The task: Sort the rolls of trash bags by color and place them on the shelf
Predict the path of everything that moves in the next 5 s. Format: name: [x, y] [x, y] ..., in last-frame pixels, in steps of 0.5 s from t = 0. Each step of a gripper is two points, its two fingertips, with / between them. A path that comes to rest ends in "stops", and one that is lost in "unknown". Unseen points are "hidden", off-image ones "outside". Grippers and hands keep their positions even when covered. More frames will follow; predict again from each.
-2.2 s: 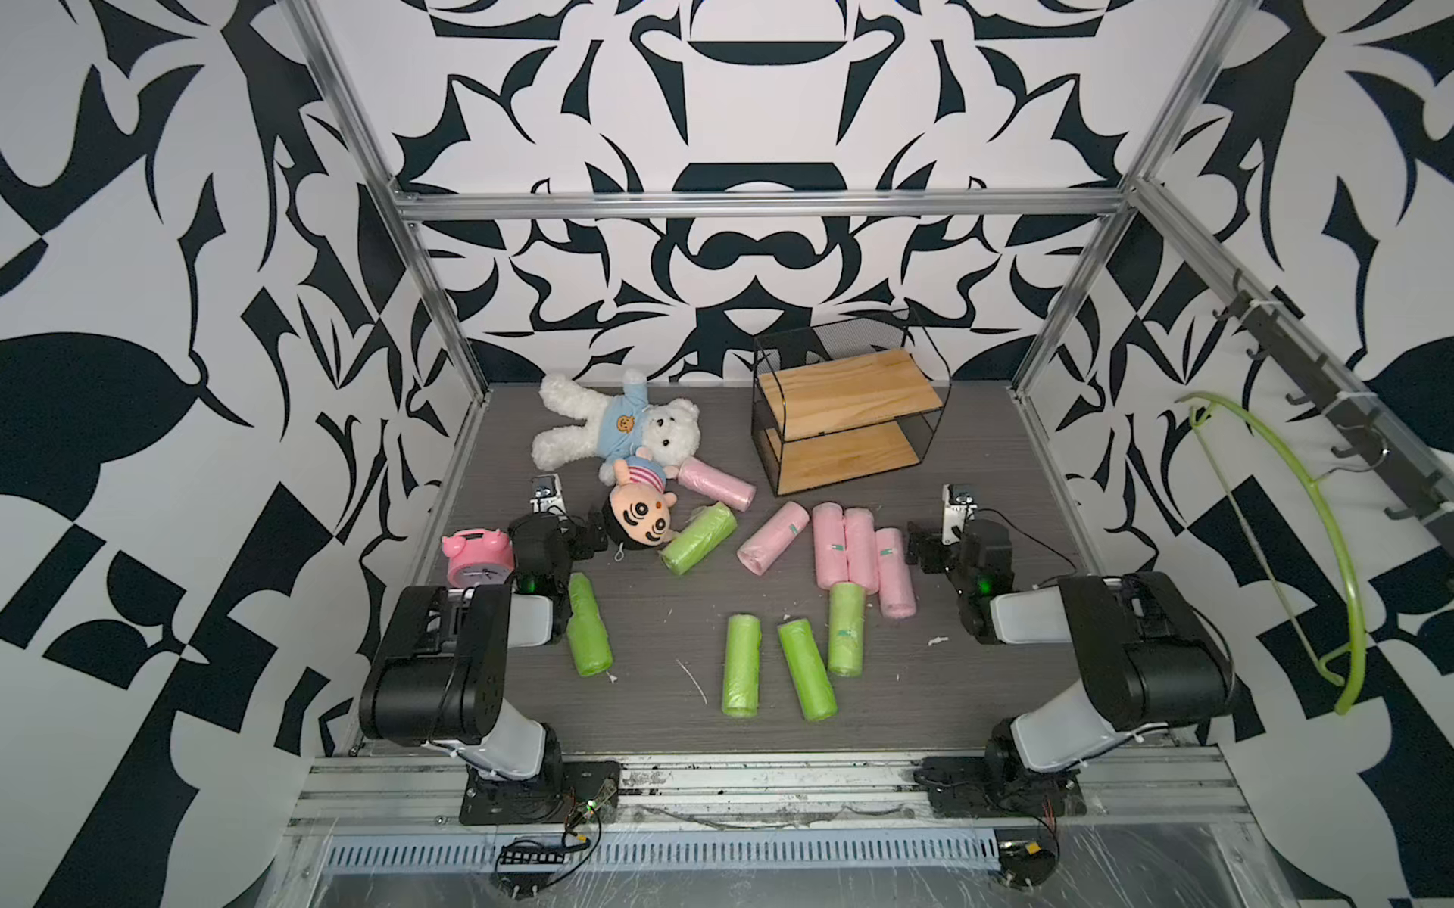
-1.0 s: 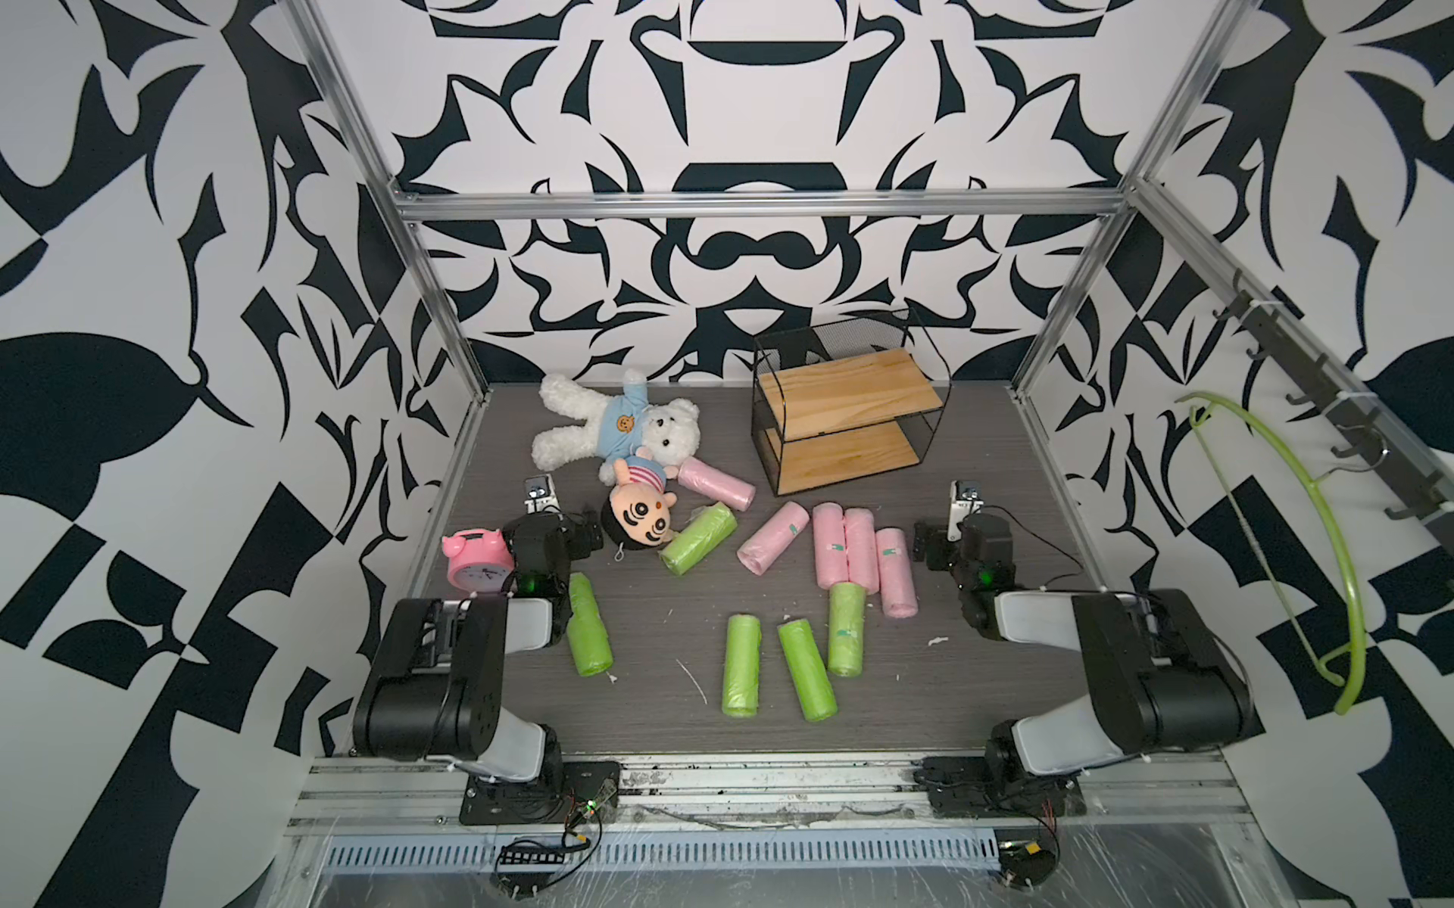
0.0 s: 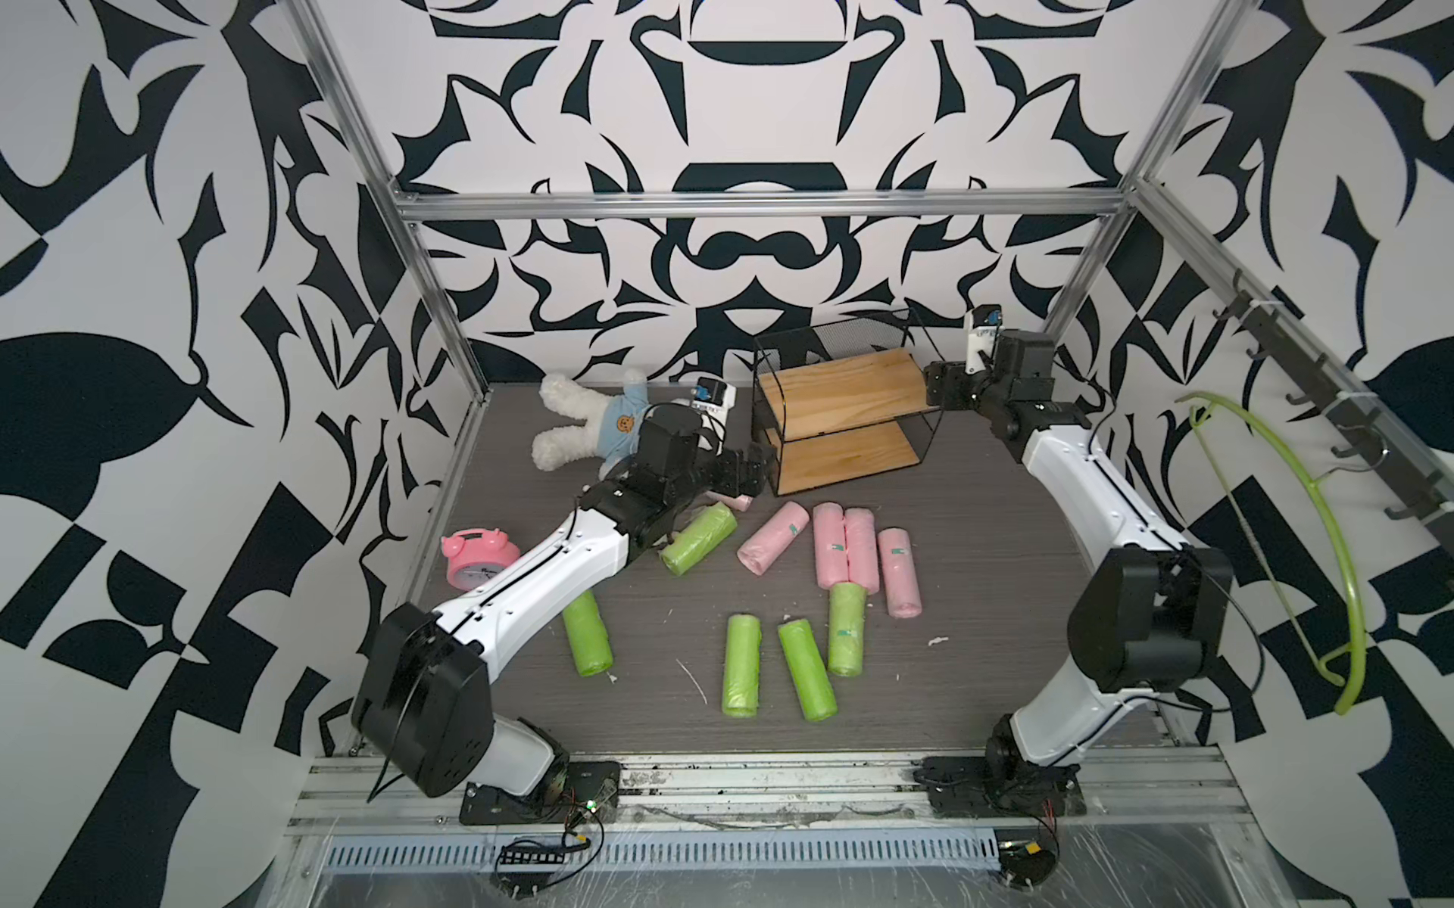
light green trash bag roll: [697, 538] [697, 538] [697, 538] [697, 538] [697, 538] [697, 538] [697, 538] [697, 538] [697, 538] [699, 533] [716, 497]
left black gripper: [757, 461]/[761, 488] [802, 463]/[791, 494] [791, 446]/[778, 477] [775, 423]/[765, 450] [764, 428]/[755, 458] [746, 473]/[736, 509] [736, 512]/[722, 549] [741, 516]/[721, 549] [743, 515]/[722, 545] [728, 501]/[715, 534] [712, 466]/[724, 493]
right black gripper: [929, 365]/[929, 402] [934, 362]/[936, 400] [941, 366]/[941, 402] [931, 368]/[932, 403] [920, 370]/[922, 405] [933, 379]/[934, 415] [885, 440]/[895, 477] [845, 503]/[862, 541] [840, 528]/[858, 567] [822, 533]/[842, 572] [743, 535]/[767, 577]

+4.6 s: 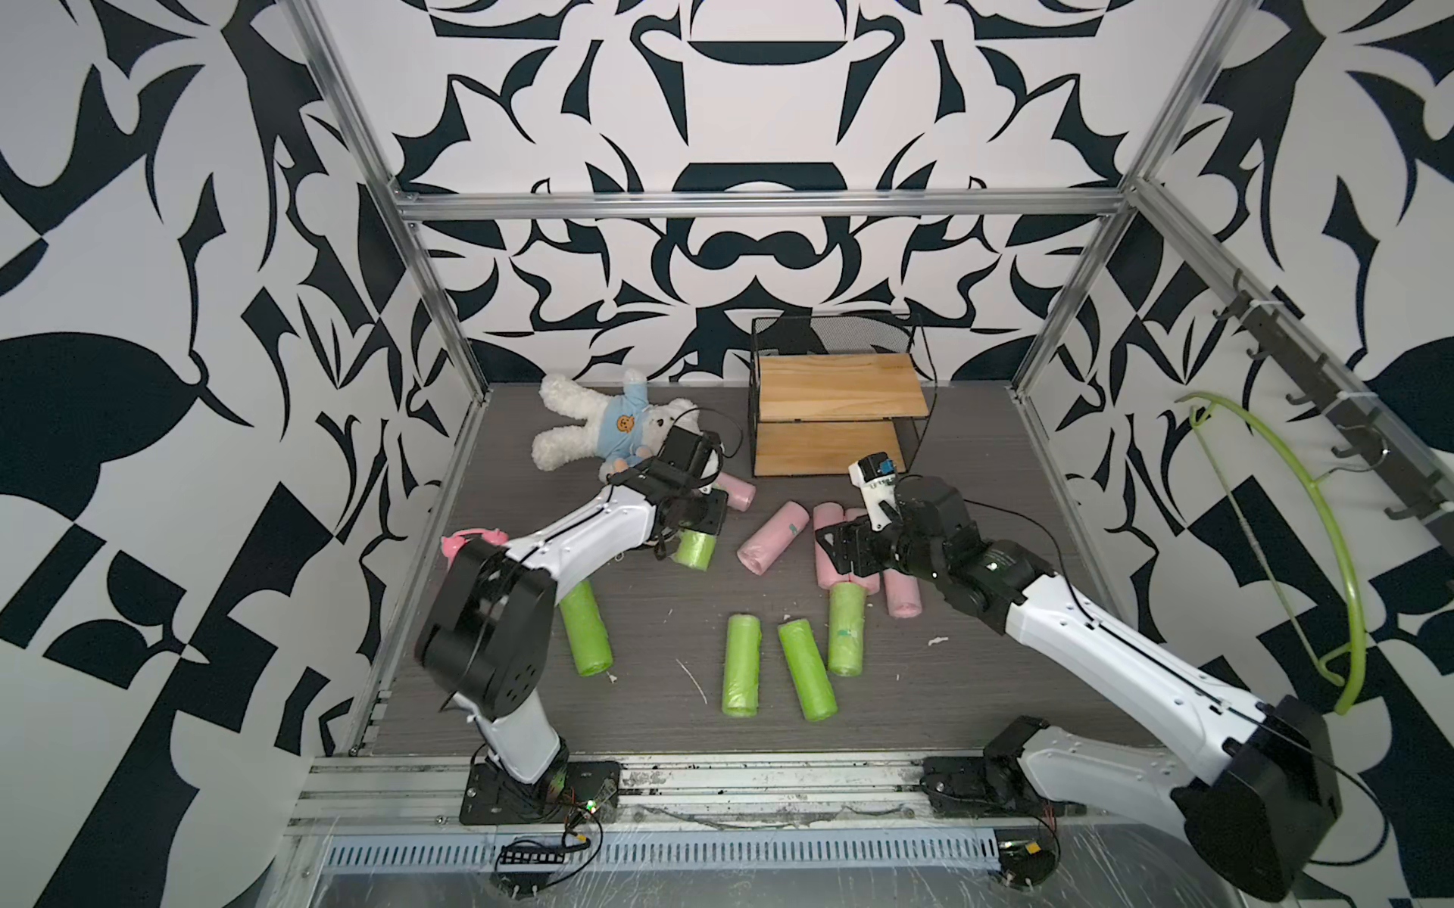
light green trash bag roll: [700, 531] [720, 488] [725, 488] [753, 482] [856, 408] [888, 375] [886, 378] [896, 381] [897, 381] [906, 383] [914, 384]
left black gripper: [725, 497]/[713, 531] [709, 459]/[727, 484] [712, 459]/[730, 484] [722, 452]/[736, 479] [725, 454]/[729, 492] [728, 462]/[725, 506] [730, 466]/[725, 512] stops
right black gripper: [818, 533]/[838, 572] [725, 536]/[750, 579] [721, 531]/[750, 574] [747, 523]/[774, 560] [847, 441]/[862, 478] [874, 398]/[883, 432] [870, 395]/[879, 427] [880, 395]/[891, 427] [880, 395]/[891, 427] [885, 391]/[896, 425] [901, 385]/[906, 421]

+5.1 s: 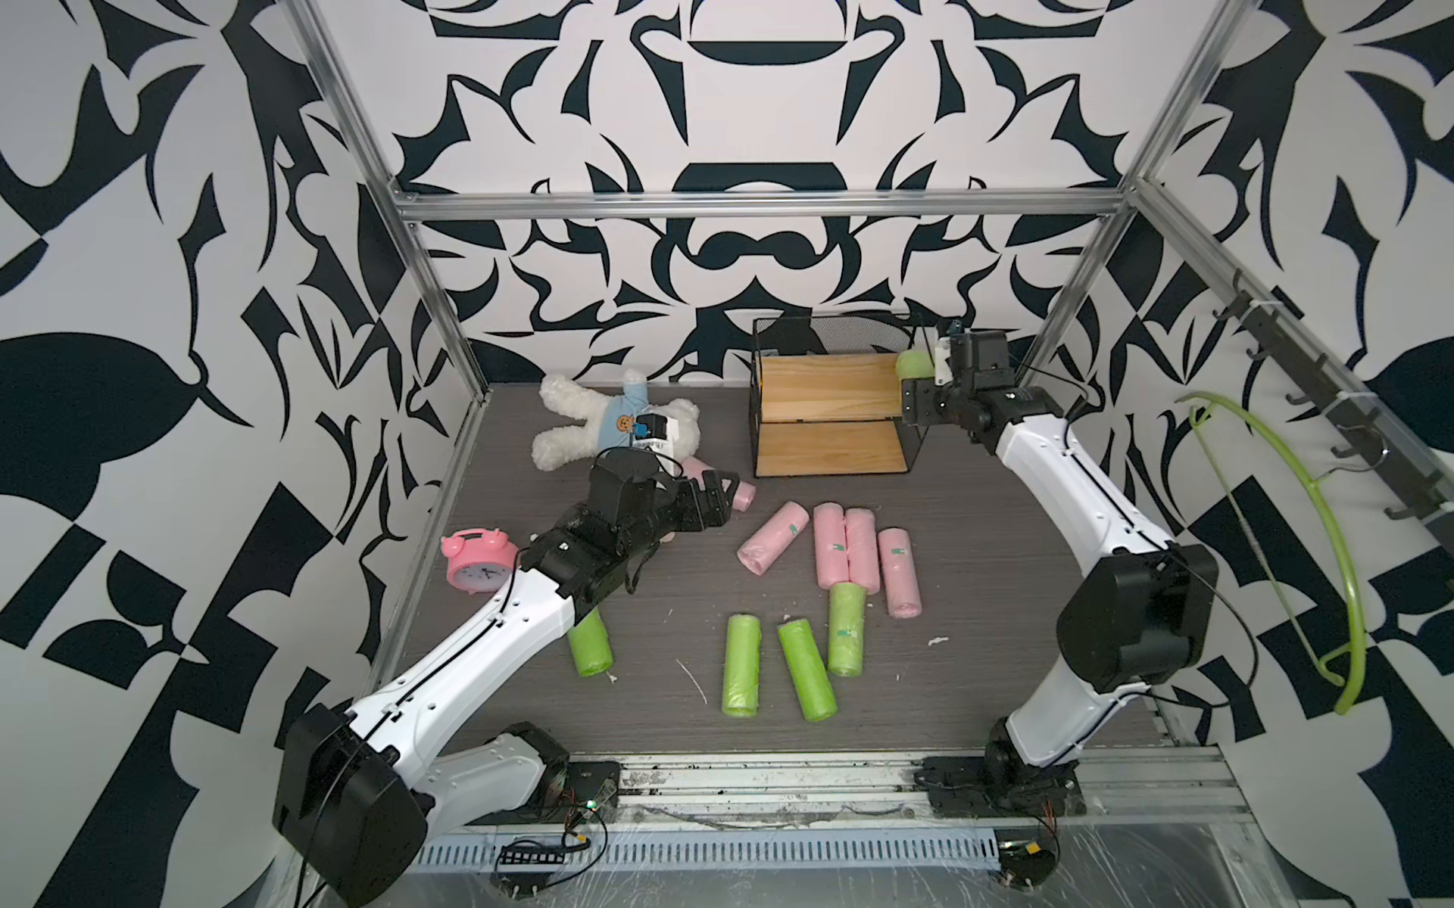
light green trash bag roll: [741, 665] [741, 665] [741, 665] [741, 665] [741, 665] [741, 665] [742, 656] [749, 620] [753, 580] [754, 560] [753, 555]
left black gripper: [736, 472]/[729, 520] [738, 475]/[729, 523] [738, 477]/[729, 525] [738, 479]/[729, 527] [741, 499]/[733, 545] [750, 572]/[748, 615] [757, 600]/[758, 641] [750, 570]/[757, 603] [735, 537]/[750, 565] [726, 518]/[744, 544] [721, 510]/[739, 535]
right black gripper: [904, 384]/[909, 420] [896, 385]/[902, 418] [900, 379]/[902, 413] [901, 376]/[904, 411] [896, 384]/[902, 421] [892, 421]/[900, 461] [869, 484]/[883, 525] [813, 555]/[836, 594] [762, 575]/[792, 619] [743, 564]/[776, 612] [741, 567]/[775, 613]

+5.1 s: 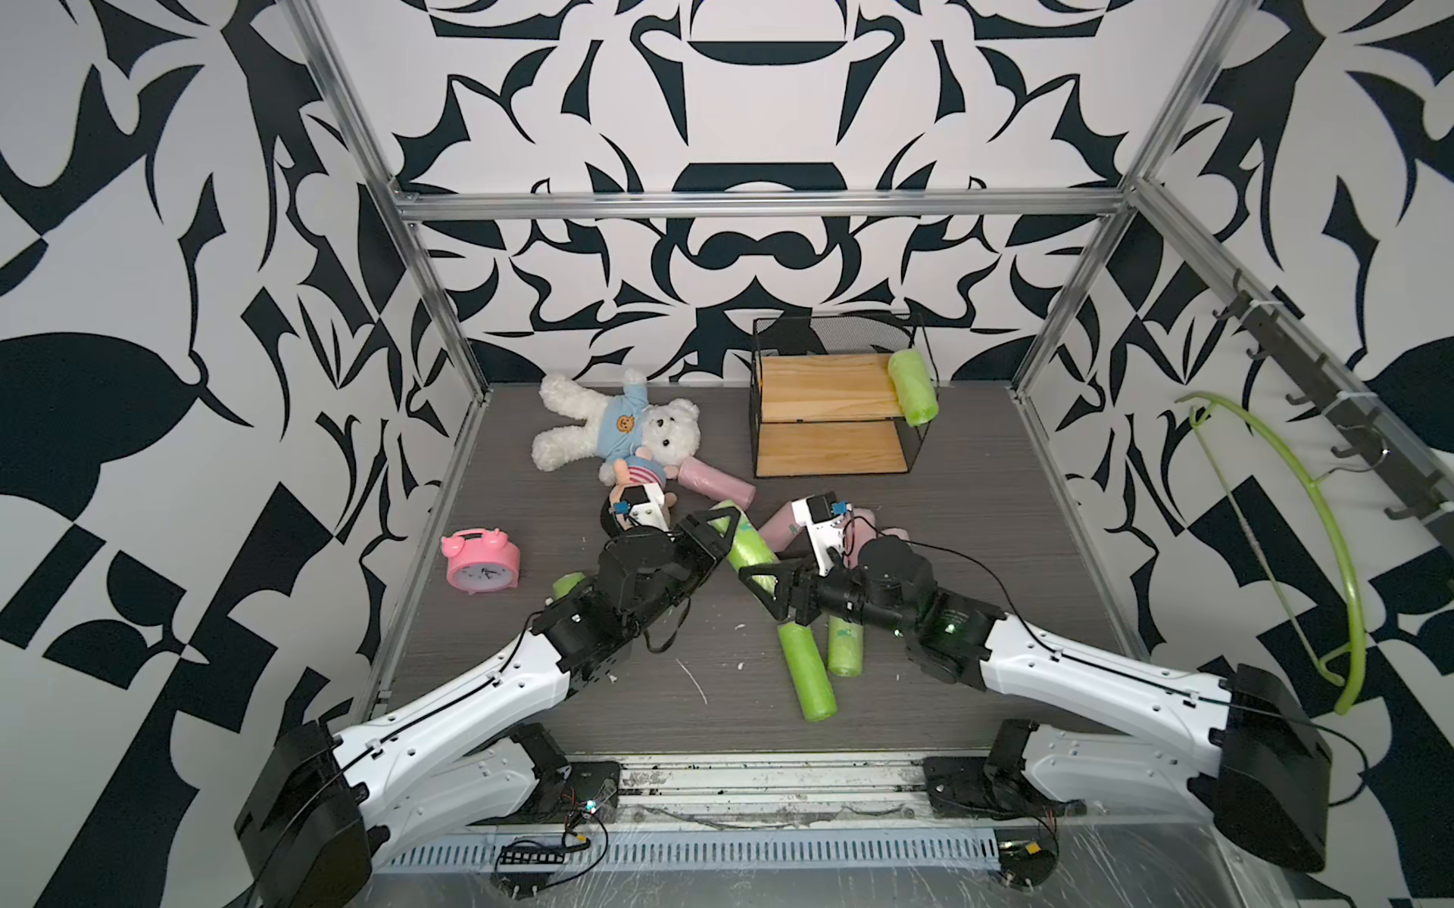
light green trash bag roll: [752, 554] [757, 554] [863, 429] [883, 383] stops
left black gripper: [720, 508]/[738, 533] [720, 499]/[738, 527] [704, 497]/[713, 533] [711, 497]/[717, 540] [717, 499]/[722, 543] [720, 499]/[725, 543] [693, 524]/[699, 564] [665, 549]/[674, 586] [629, 564]/[644, 596] [586, 574]/[611, 597] [582, 577]/[607, 592]
right black gripper: [741, 570]/[775, 615] [752, 570]/[782, 608] [857, 445]/[877, 486] [870, 396]/[879, 433] [857, 393]/[866, 427] [852, 393]/[863, 427] [835, 410]/[848, 446] [818, 427]/[833, 465] [790, 474]/[809, 510] [754, 540]/[779, 574] [759, 549]/[784, 583]

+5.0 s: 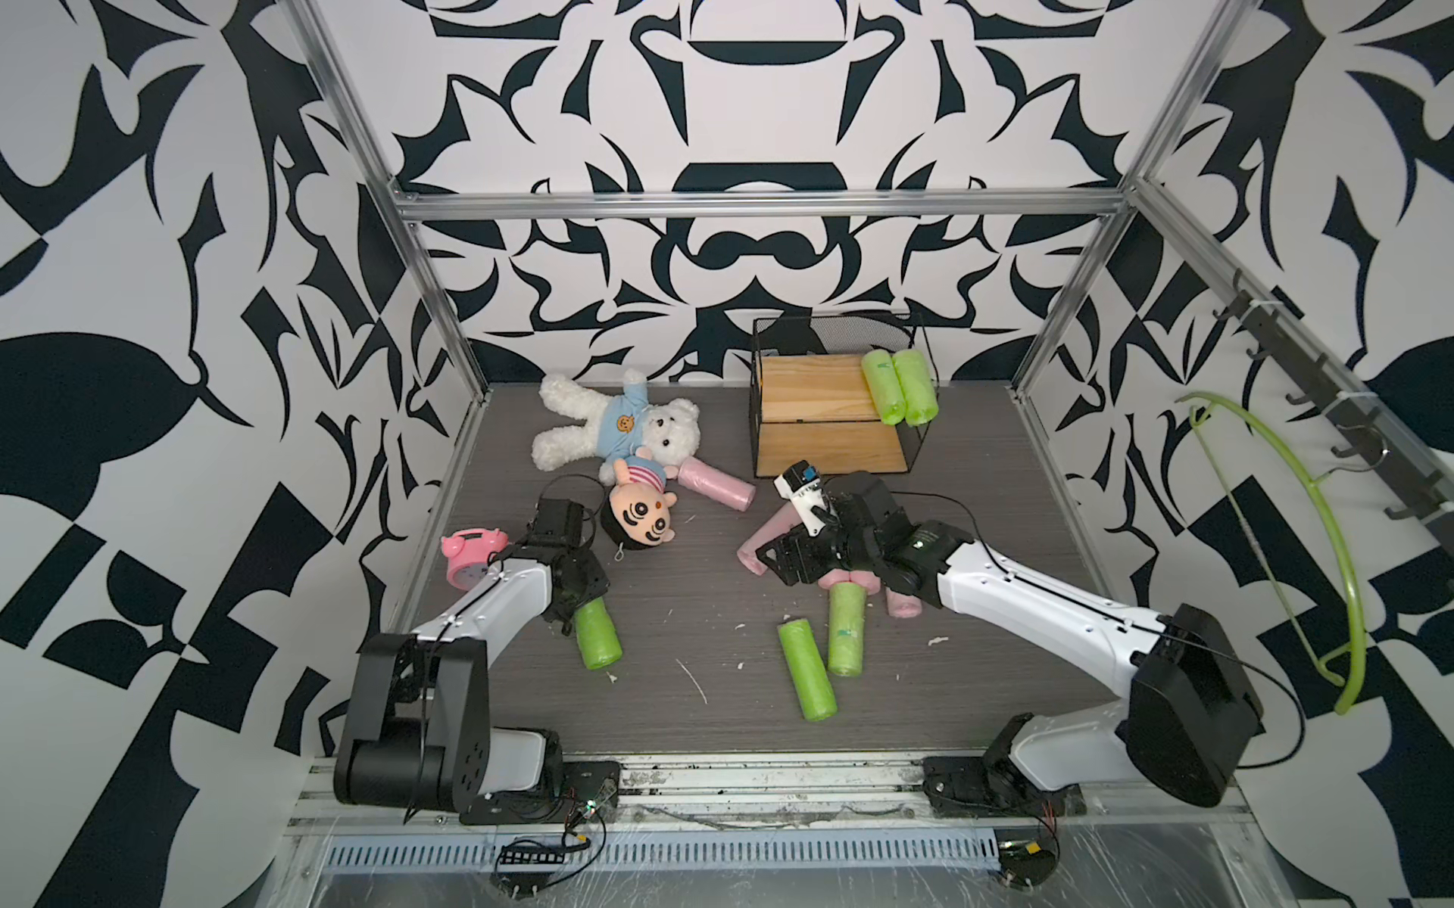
bright green trash bag roll: [593, 620] [620, 597] [672, 567] [684, 558] [706, 540] [820, 420] [831, 402] [841, 385] [847, 376] stops
left black gripper: [582, 577]/[607, 592] [597, 552]/[613, 577] [647, 522]/[666, 545] [659, 513]/[675, 536] [666, 493]/[682, 520] [684, 479]/[693, 518] [691, 482]/[698, 522] [698, 484]/[703, 526] stops
right black gripper: [759, 549]/[784, 583] [725, 567]/[757, 604] [672, 590]/[706, 629] [677, 574]/[709, 613] [704, 565]/[734, 602] [811, 445]/[834, 486] [819, 420]/[836, 460] [827, 396]/[837, 433] [831, 382]/[838, 418] [830, 383]/[838, 418] [838, 363]/[845, 402]

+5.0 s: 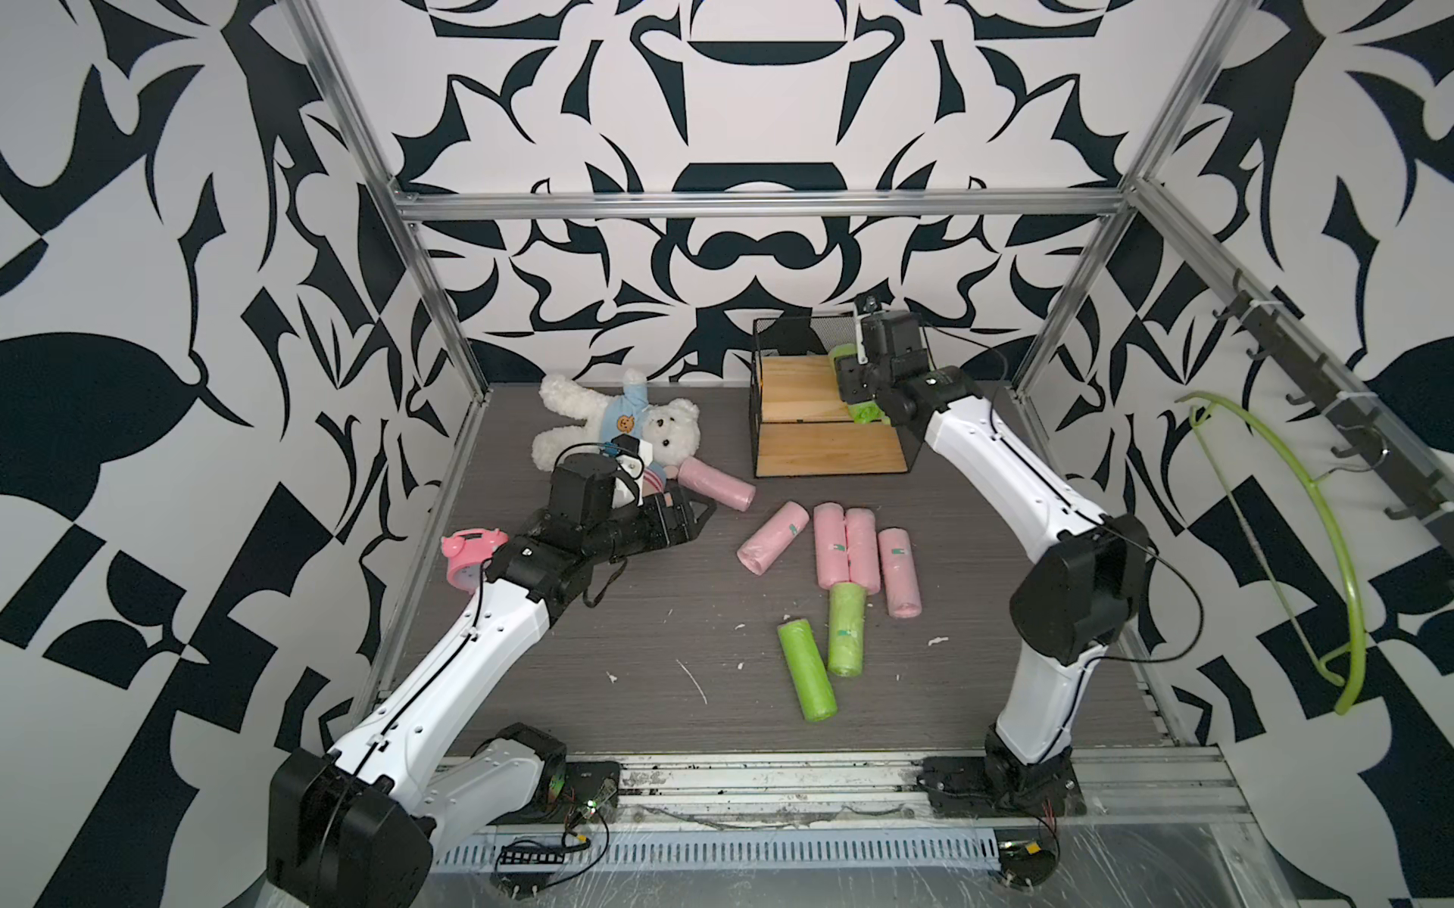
bright green trash bag roll: [807, 670] [807, 670] [808, 670] [811, 670] [813, 670] [790, 610] [766, 550] [762, 539] [778, 526] [820, 442] [820, 392]
left black gripper: [702, 490]/[706, 533] [752, 536]/[752, 579] [782, 566]/[782, 607] [799, 586]/[801, 624] [816, 606]/[820, 640] [779, 553]/[789, 583] [743, 501]/[758, 527] [730, 490]/[747, 516] [722, 481]/[739, 512] [714, 484]/[725, 519] [718, 497]/[725, 537]
right black gripper: [838, 363]/[845, 402] [837, 439]/[852, 476] [842, 482]/[860, 519] [853, 503]/[870, 541] [863, 524]/[879, 563] [811, 538]/[833, 578] [758, 551]/[786, 594] [753, 547]/[781, 590] [769, 530]/[797, 573] [810, 451]/[830, 495] [808, 401]/[820, 442]

